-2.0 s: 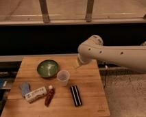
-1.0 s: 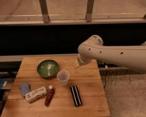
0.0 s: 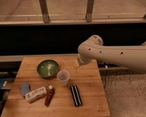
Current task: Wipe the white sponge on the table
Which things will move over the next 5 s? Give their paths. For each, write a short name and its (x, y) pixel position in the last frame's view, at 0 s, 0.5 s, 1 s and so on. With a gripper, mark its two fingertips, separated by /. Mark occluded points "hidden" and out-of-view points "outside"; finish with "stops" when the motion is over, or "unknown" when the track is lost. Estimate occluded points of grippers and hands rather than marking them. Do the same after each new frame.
robot's right gripper: (75, 68)/(86, 62) (73, 67)/(84, 61) (59, 64)/(70, 57) (39, 65)/(49, 56) (32, 66)/(43, 56) (32, 68)/(42, 58) (25, 75)/(35, 64) (21, 79)/(30, 68) (19, 83)/(28, 71) (19, 85)/(28, 74) (20, 85)/(29, 74)

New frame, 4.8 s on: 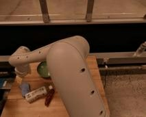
blue-grey sponge: (25, 89) (25, 89) (25, 89) (25, 90) (25, 90) (26, 91) (26, 92) (27, 94) (31, 90) (35, 87) (26, 87)
white printed box: (36, 95) (36, 95) (36, 95) (36, 95) (36, 95) (36, 95) (37, 96) (37, 97) (40, 98) (42, 99) (42, 99)
robot's right gripper: (20, 85)/(28, 74) (20, 85)/(28, 75) (21, 88)/(30, 78) (20, 91)/(28, 81) (20, 93)/(28, 83) (22, 91)/(26, 86) (23, 89)/(24, 88) (25, 89)/(26, 88) (32, 87)/(33, 86) (34, 82)/(34, 81) (25, 80)/(25, 79)

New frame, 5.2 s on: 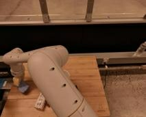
blue-grey sponge: (23, 87) (26, 91) (31, 93) (34, 87) (31, 84) (22, 86) (15, 92) (19, 100) (25, 98) (25, 91) (24, 85)
robot's right gripper: (21, 82)/(21, 81) (19, 89)/(20, 88) (28, 89)/(29, 88) (33, 81)/(34, 80) (29, 78)/(30, 77) (17, 78)/(17, 77) (8, 87)/(8, 86) (13, 97)/(14, 96) (25, 91)/(26, 90) (27, 82)/(27, 81) (20, 80)/(21, 79)

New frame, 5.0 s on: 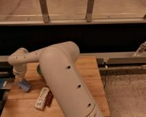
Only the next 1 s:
blue-grey sponge: (24, 85) (25, 88) (26, 92)
robot's right gripper: (20, 80)/(21, 79) (13, 88)/(14, 87) (20, 89)/(21, 88)

